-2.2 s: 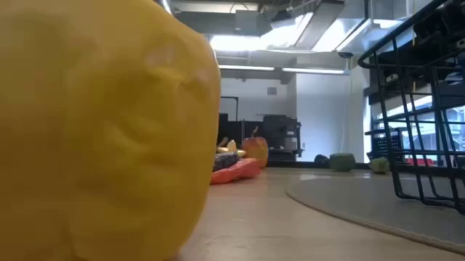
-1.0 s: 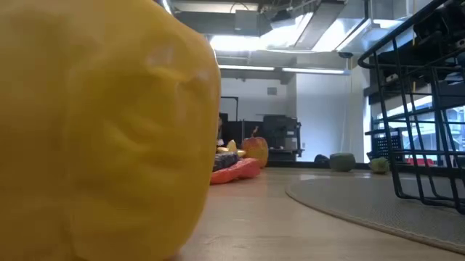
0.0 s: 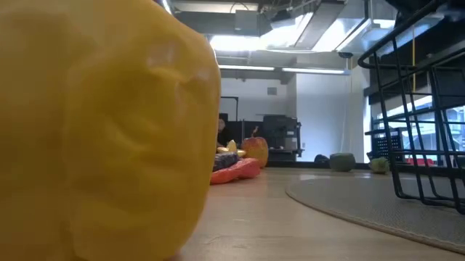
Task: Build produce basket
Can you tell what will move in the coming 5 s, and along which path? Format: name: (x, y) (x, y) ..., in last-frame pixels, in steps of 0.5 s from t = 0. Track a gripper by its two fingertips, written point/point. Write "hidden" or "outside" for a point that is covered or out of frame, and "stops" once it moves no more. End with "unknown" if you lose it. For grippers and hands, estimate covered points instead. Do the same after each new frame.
robot's left gripper: (94, 61)/(94, 61) (94, 61)/(94, 61) (94, 61)/(94, 61) (94, 61)/(94, 61) (94, 61)/(94, 61) (94, 61)/(94, 61) (94, 61)/(94, 61) (94, 61)/(94, 61) (94, 61)/(94, 61) (94, 61)/(94, 61) (110, 61)/(110, 61)
robot's right gripper: outside outside (351, 27)/(351, 27) (338, 50)/(340, 53) (323, 68)/(334, 71) (323, 69)/(335, 73) (316, 72)/(338, 74) (321, 80)/(343, 79) (321, 99)/(342, 98) (317, 107)/(339, 106) (313, 116)/(337, 115)

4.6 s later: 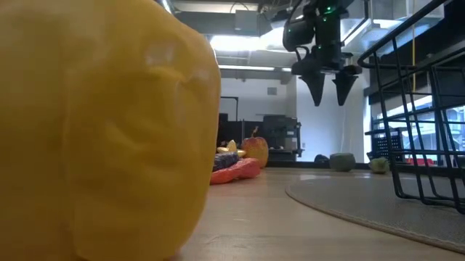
green round vegetable: (342, 162) (342, 162) (342, 162) (342, 162) (342, 162) (341, 162) (337, 160) (321, 122) (311, 56) (311, 2) hidden
robot's left gripper: (94, 61)/(94, 61) (115, 53)/(115, 53) (124, 43)/(124, 43) (138, 46)/(138, 46) (139, 46)/(139, 46) (139, 46)/(139, 46) (139, 46)/(139, 46) (139, 46)/(139, 46) (144, 42)/(144, 42) (159, 33)/(159, 33) (194, 14)/(194, 14)
robot's right gripper: (315, 108)/(337, 107) (314, 120)/(338, 117) (328, 123)/(352, 118) (331, 148)/(357, 140) (328, 166)/(353, 158) (328, 167)/(348, 161) (332, 166)/(342, 163) (314, 130)/(324, 129) (297, 54)/(306, 60) outside/(316, 5) outside

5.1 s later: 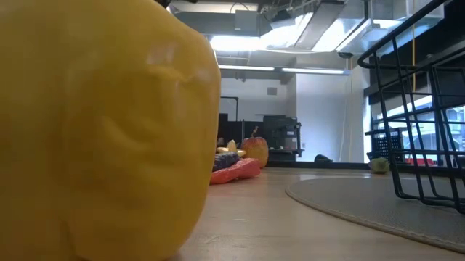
robot's left gripper: (199, 12)/(199, 12) (204, 6)/(204, 6) (203, 5)/(203, 4) (203, 5)/(203, 5) (203, 4)/(203, 4) outside (186, 11)/(186, 11) (150, 32)/(150, 32) (116, 11)/(116, 11) (110, 21)/(110, 21) (78, 30)/(78, 30)
robot's right gripper: outside outside outside outside outside outside outside outside outside outside outside/(336, 14)

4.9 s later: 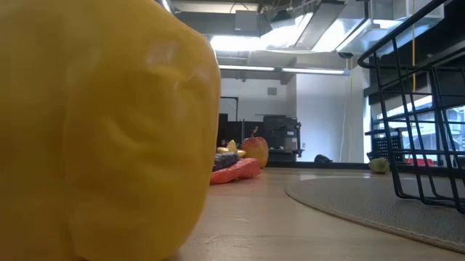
robot's left gripper: (90, 26)/(90, 26) (52, 35)/(52, 35) (52, 35)/(52, 35) (53, 36)/(53, 36) (82, 50)/(82, 50) (80, 49)/(80, 49) (78, 49)/(79, 47) (75, 80)/(79, 75) (73, 107)/(77, 103) (80, 111)/(84, 108) (77, 102)/(82, 99)
robot's right gripper: outside/(345, 11) outside/(298, 5) outside/(291, 13) (287, 8)/(287, 14) stops

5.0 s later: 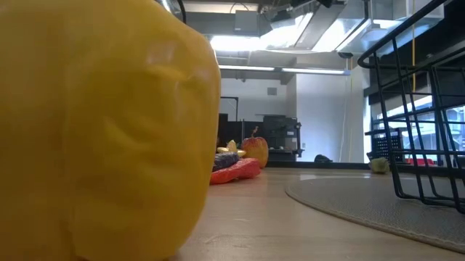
yellow pear: hidden hidden hidden hidden hidden hidden hidden hidden (212, 24) (297, 10) (381, 2)
robot's left gripper: (77, 102)/(82, 99) (79, 103)/(87, 97) (76, 118)/(85, 112) (75, 133)/(85, 128) (75, 142)/(84, 138) (80, 136)/(86, 132) (111, 95)/(115, 85) (153, 51)/(156, 37) (203, 33)/(207, 18) outside outside
robot's right gripper: (286, 8)/(286, 14) (286, 8)/(286, 14) (286, 8)/(286, 14) (286, 8)/(286, 14) (286, 8)/(286, 14) (286, 8)/(286, 14) (286, 8)/(286, 14) (286, 7)/(286, 14) outside outside/(361, 1) outside

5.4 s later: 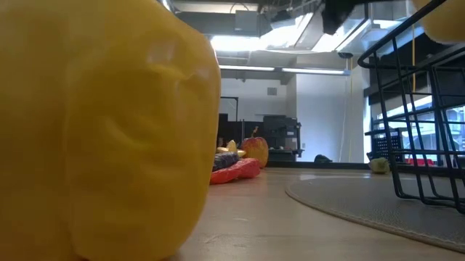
yellow pear: (445, 7) (450, 21) (446, 55) (446, 75) (445, 87) (445, 87) (445, 87) (445, 88) hidden hidden (463, 161)
robot's left gripper: (401, 10)/outside (401, 21)/outside (400, 57)/(408, 39) (392, 82)/(402, 63) (391, 86)/(400, 67) (391, 86)/(400, 67) (390, 86)/(399, 67) (388, 87)/(399, 67) (387, 88)/(399, 66) (387, 89)/(401, 62) (351, 53)/(358, 28)

